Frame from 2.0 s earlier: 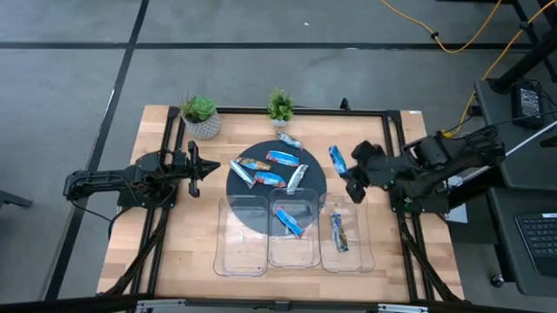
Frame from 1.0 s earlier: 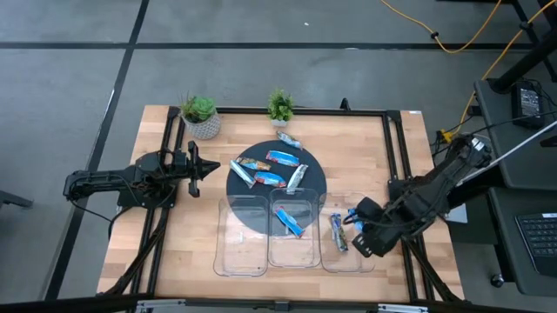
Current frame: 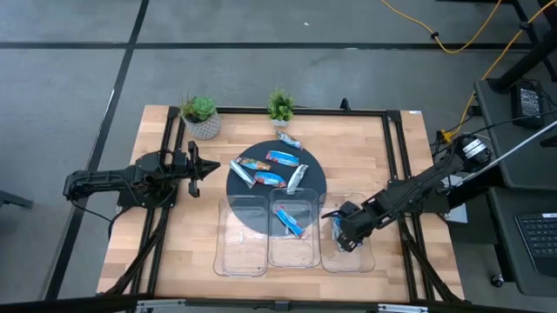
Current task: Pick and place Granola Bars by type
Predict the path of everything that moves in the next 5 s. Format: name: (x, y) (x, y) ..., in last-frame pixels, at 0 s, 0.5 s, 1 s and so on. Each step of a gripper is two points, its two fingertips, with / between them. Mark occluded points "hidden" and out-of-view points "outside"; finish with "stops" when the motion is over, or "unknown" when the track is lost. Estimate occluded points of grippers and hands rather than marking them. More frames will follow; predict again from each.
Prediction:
blue and brown granola bar: (343, 232) (343, 232) (344, 233) (352, 231) stops
robot's right gripper: (350, 239)/(352, 238) (347, 238)/(352, 234) (345, 240)/(351, 234) (342, 231)/(347, 223) (340, 227)/(344, 218) (330, 220)/(333, 213) (311, 193)/(313, 186) (306, 177)/(310, 170) (299, 173)/(302, 165) (289, 147)/(290, 137) (292, 140)/(297, 125)

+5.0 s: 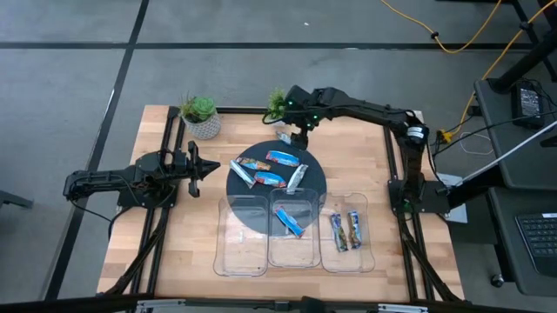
silver and blue granola bar: (289, 140) (289, 140) (289, 140) (289, 140) (290, 140) (292, 141) (295, 141) (294, 133) (294, 116) (299, 114) (300, 138)
robot's right gripper: (292, 140)/(297, 125) (292, 146)/(297, 132) (290, 146)/(296, 132) (293, 145)/(298, 131) (292, 146)/(296, 135) (294, 142)/(294, 141) (301, 144)/(301, 144) (300, 135)/(300, 135) (302, 118)/(302, 118) (311, 108)/(311, 108) (312, 141)/(312, 141)

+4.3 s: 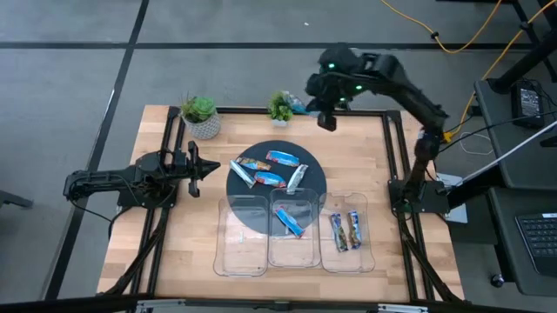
silver and blue granola bar: (298, 105) (299, 128) (300, 152) (301, 175) (293, 198) (294, 213) (296, 217) (298, 222) (298, 221) stops
robot's right gripper: (307, 109)/(307, 109) (314, 121)/(314, 121) (312, 168)/(311, 168) (308, 184)/(308, 184) (308, 201)/(308, 201) (298, 202)/(298, 202) (300, 215)/(300, 214) (305, 223)/(305, 223) (298, 224)/(301, 219) (306, 210)/(309, 204) (324, 174)/(327, 168)

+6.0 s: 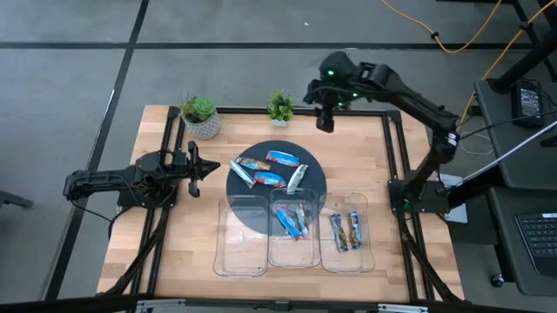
bright blue granola bar: (282, 158) (282, 158) (282, 158) (282, 158) (282, 158) (282, 159) (282, 160) (279, 156) (278, 149) (282, 146) (292, 150)
robot's right gripper: (307, 115)/(308, 105) (290, 130)/(291, 118) (286, 150)/(288, 140) (286, 161)/(288, 149) (284, 168)/(287, 153) (286, 166)/(288, 152) (287, 167)/(288, 161) (283, 161)/(284, 159) (283, 153)/(283, 152) (288, 149)/(288, 148) (299, 154)/(299, 153)

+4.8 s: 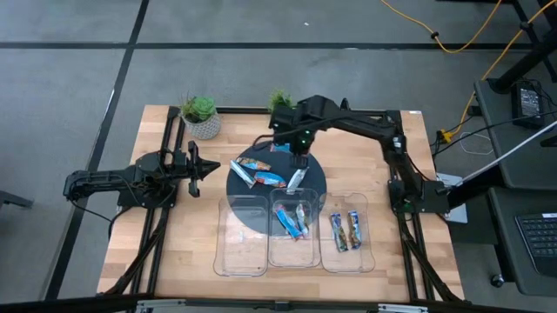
bright blue granola bar: (286, 148) (299, 153) (305, 178) (295, 212) (289, 232) (290, 243) (292, 245) stops
robot's right gripper: (295, 152)/(295, 151) (311, 153)/(311, 152) (317, 193)/(317, 191) (309, 214)/(309, 212) (295, 243)/(295, 242) (298, 240)/(297, 239) (302, 242)/(302, 241) (300, 254)/(300, 252) (301, 252)/(301, 245) (298, 228)/(299, 216) (292, 195)/(292, 184)

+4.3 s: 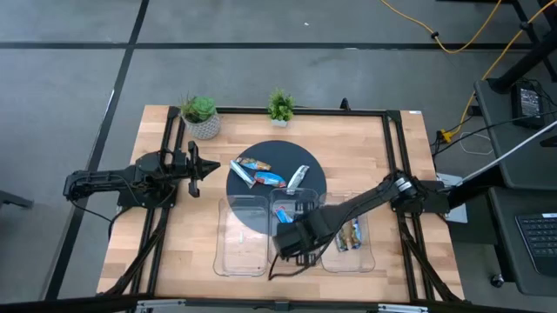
silver granola bar: (297, 179) (297, 179) (297, 179) (297, 179) (297, 179) (297, 179) (297, 179) (296, 179) (292, 176) (285, 166) (278, 156)
robot's right gripper: (300, 240)/(300, 228) (294, 210)/(294, 199) (298, 190)/(295, 180) (314, 177)/(311, 168) (307, 170)/(302, 163) (303, 175)/(298, 167) (305, 177)/(297, 164) (305, 176)/(300, 167) (302, 172)/(302, 172) (298, 162)/(298, 162) (290, 153)/(290, 153)

